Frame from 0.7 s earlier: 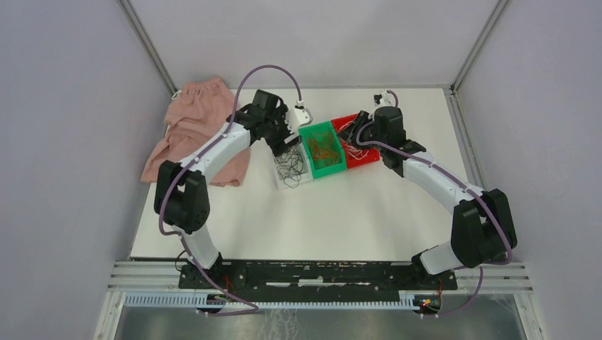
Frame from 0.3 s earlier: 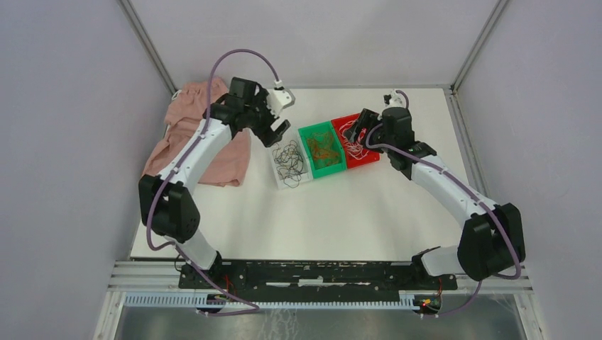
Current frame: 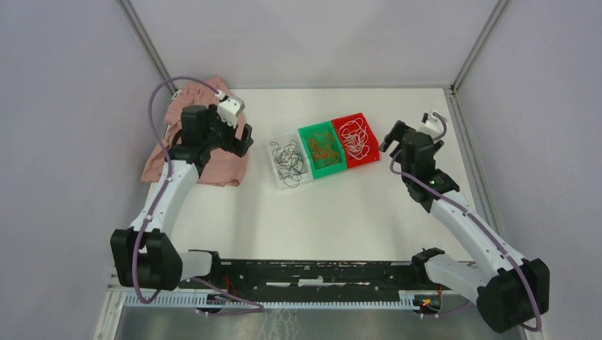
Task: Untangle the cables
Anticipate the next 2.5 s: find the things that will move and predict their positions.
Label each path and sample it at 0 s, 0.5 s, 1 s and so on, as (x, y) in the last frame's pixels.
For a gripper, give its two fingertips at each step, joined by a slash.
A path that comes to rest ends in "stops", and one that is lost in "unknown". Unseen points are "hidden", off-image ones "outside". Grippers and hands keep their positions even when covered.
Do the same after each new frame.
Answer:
robot's left gripper: (231, 128)/(253, 141) (238, 168)/(259, 176) (234, 161)/(256, 167) (224, 161)/(247, 166) stops
robot's right gripper: (387, 137)/(412, 148) (429, 168)/(454, 184) (428, 170)/(452, 184) (418, 162)/(443, 173) (399, 163)/(425, 166) (399, 161)/(425, 164)

